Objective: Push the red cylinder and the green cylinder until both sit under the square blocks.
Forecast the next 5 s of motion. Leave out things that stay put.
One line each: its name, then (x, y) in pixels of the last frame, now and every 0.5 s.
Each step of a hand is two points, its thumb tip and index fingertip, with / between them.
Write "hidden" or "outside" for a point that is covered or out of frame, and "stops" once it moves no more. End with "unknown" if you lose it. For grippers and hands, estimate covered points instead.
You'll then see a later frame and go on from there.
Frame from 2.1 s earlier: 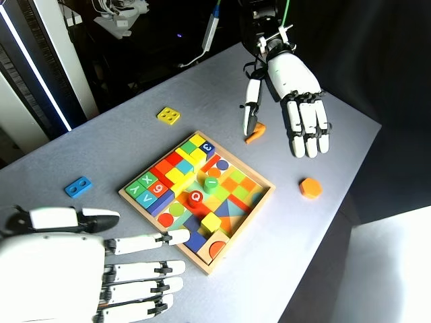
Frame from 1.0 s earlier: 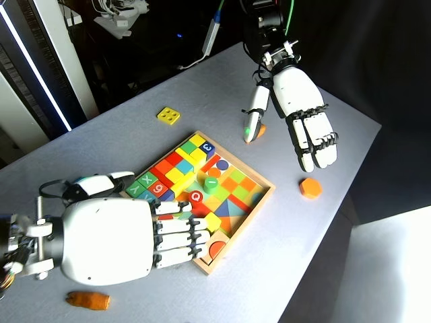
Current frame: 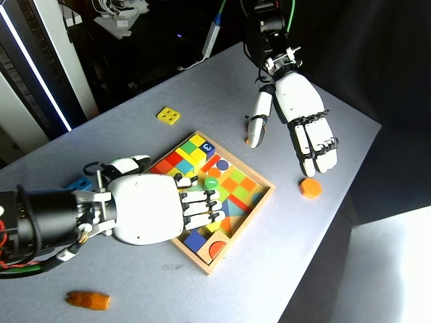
red cylinder with letter Q: hidden (195, 199) (195, 199) (195, 199) (195, 199) (194, 199) (188, 201) (183, 204) (178, 208) (174, 211) (169, 213)
left robot hand: (150, 159)/(198, 179) (157, 166)/(201, 187) (156, 169)/(201, 189) (157, 171)/(202, 192) (156, 172)/(201, 193) (156, 173)/(200, 193) (152, 176)/(196, 196) (148, 179)/(192, 199) (143, 182)/(186, 202) (138, 184)/(181, 205) (132, 185)/(175, 207)

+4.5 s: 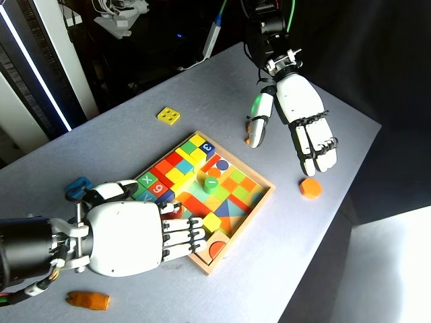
red cylinder with letter Q: (174, 211) (169, 213) (164, 215) (164, 215) (164, 215) (164, 215) (164, 215) (164, 215) (164, 215) hidden hidden
left robot hand: (138, 184)/(181, 205) (132, 185)/(175, 207) (126, 185)/(170, 208) (125, 183)/(169, 206) (133, 177)/(178, 201) (143, 167)/(188, 188) (154, 158)/(197, 175) (164, 148)/(206, 163) (171, 149)/(213, 163) (177, 154)/(219, 168) (180, 157)/(220, 171)
right robot hand: (253, 147)/(310, 176) (253, 147)/(310, 176) (252, 147)/(310, 176) (253, 147)/(310, 175) (253, 147)/(309, 174) (252, 150)/(308, 178) (252, 153)/(308, 181) (252, 157)/(307, 185) (252, 157)/(307, 186) (256, 159)/(309, 186) (255, 160)/(308, 187)

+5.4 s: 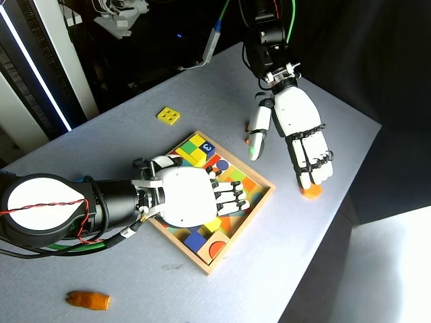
green cylinder: hidden hidden hidden (208, 184) (202, 186) (195, 188) (188, 191) (183, 195) (178, 200) (174, 203) (173, 205)
left robot hand: (182, 159)/(221, 173) (180, 159)/(220, 173) (179, 159)/(219, 172) (176, 159)/(216, 173) (171, 163)/(212, 177) (164, 165)/(204, 180) (156, 167)/(197, 183) (151, 171)/(192, 187) (146, 175)/(187, 192) (140, 177)/(182, 195) (137, 177)/(179, 196)

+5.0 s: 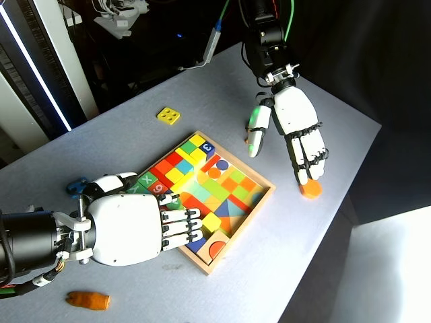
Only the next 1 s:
left robot hand: (137, 177)/(179, 196) (140, 171)/(189, 196) (142, 165)/(199, 195)

